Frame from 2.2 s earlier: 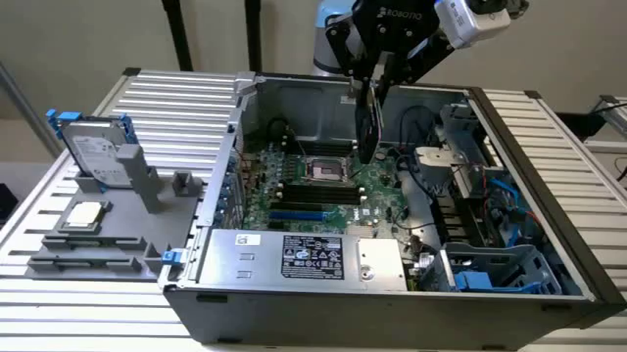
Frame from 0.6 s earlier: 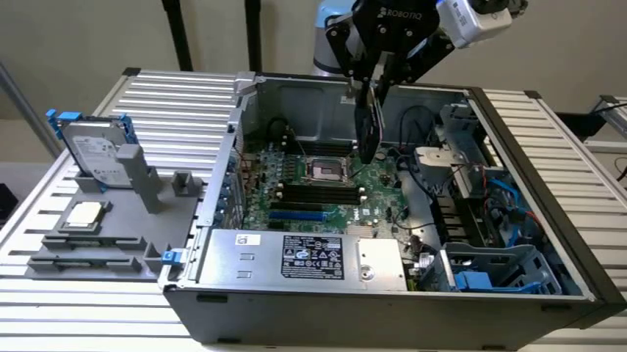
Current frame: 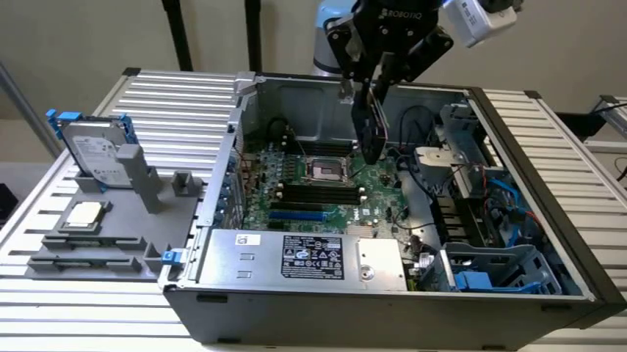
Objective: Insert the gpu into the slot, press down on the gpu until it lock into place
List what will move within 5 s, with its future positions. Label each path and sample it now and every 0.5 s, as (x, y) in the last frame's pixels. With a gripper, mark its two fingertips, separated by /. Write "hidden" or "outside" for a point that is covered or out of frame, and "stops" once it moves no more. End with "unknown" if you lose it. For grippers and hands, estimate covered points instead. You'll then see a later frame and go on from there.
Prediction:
gripper: (372, 103)/(359, 103) (371, 103)/(358, 104) (370, 103)/(358, 105) (369, 104)/(358, 106) (369, 105)/(358, 107) (368, 106)/(358, 109) (368, 107)/(358, 111) (367, 108)/(359, 113) stops

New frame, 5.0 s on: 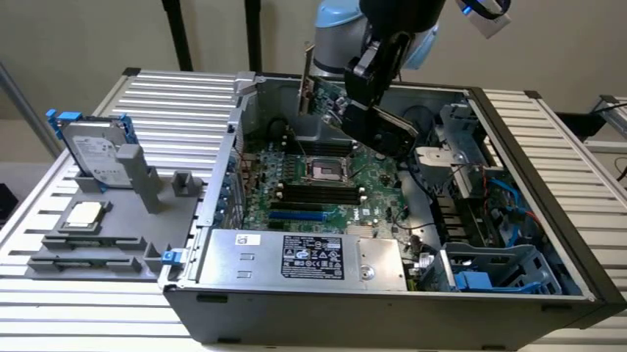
graphics card: (358, 115) (356, 117) (355, 119) (354, 121) (353, 123) (352, 125) (350, 129) (348, 133) (336, 137) (325, 143) (318, 153)
gripper: (365, 110)/(359, 117) (364, 111)/(360, 118) (363, 112)/(360, 120) (362, 114)/(360, 121) (361, 115)/(359, 123) (360, 117)/(360, 126) (360, 119)/(361, 128) (358, 121)/(359, 130) (343, 125)/(344, 133) (333, 134)/(334, 143) (326, 142)/(327, 152)

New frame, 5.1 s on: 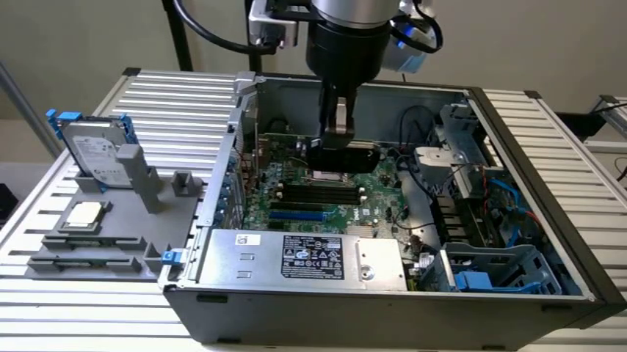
graphics card: (316, 154) (313, 159) (310, 164) (307, 169) (304, 174) (302, 179) (300, 183) (297, 187) (296, 190) stops
gripper: (326, 144)/(326, 153) (323, 150)/(324, 160) (322, 155)/(322, 165) (318, 161)/(318, 170) (314, 166)/(313, 175) (312, 170)/(311, 180) (310, 175)/(309, 184) (307, 179)/(307, 188) (306, 183)/(305, 192) (305, 187)/(304, 196) (304, 188)/(303, 197)

